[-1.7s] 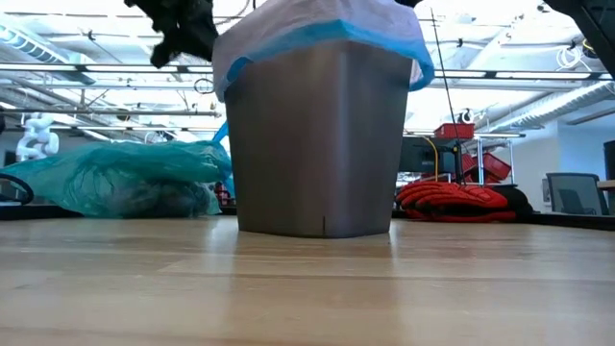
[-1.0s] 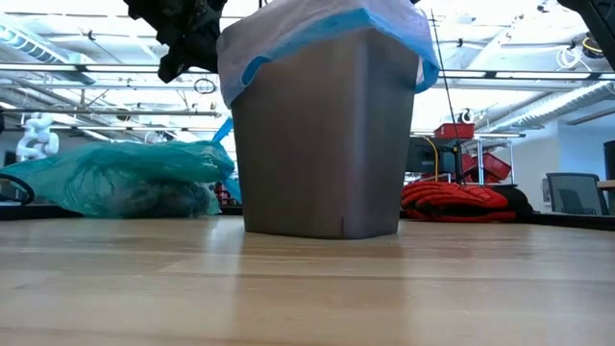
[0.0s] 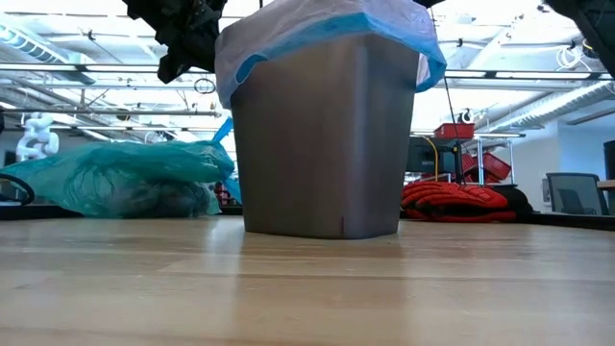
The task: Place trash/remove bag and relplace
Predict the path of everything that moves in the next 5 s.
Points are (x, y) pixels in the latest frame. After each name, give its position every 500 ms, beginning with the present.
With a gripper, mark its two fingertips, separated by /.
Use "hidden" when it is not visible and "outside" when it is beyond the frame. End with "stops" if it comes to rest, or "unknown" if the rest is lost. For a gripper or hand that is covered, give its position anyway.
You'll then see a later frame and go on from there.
robot's left gripper: (241, 63)/(241, 63) (240, 61)/(240, 61) (240, 59)/(240, 59) (239, 60)/(239, 60) (238, 61)/(238, 61) (229, 70)/(229, 70) (229, 38)/(229, 38) (221, 42)/(221, 42) (220, 40)/(220, 40) (206, 10)/(206, 10) (196, 3)/(196, 3)
robot's right gripper: (333, 123)/(333, 123) (362, 40)/(362, 40) outside (427, 14)/(427, 14) (422, 92)/(422, 92) (428, 59)/(428, 59) (437, 8)/(437, 8) outside (423, 92)/(423, 92) (471, 6)/(471, 6) (425, 47)/(425, 47)

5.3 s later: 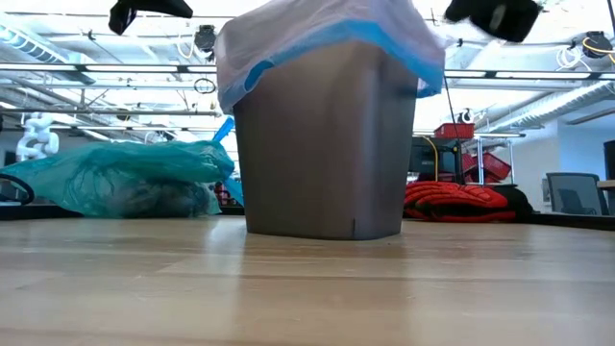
robot's left gripper: (195, 3)/(195, 3) (196, 14)/(196, 14) (195, 54)/(195, 54) (170, 91)/(170, 91) (159, 112)/(159, 112) (159, 112)/(159, 112) (152, 133)/(152, 133) (179, 103)/(179, 103) stops
robot's right gripper: (443, 27)/(443, 27) outside (431, 58)/(431, 58) (463, 80)/(463, 80) (463, 105)/(463, 105) (464, 107)/(464, 107) (470, 120)/(470, 120) (467, 102)/(467, 102) stops

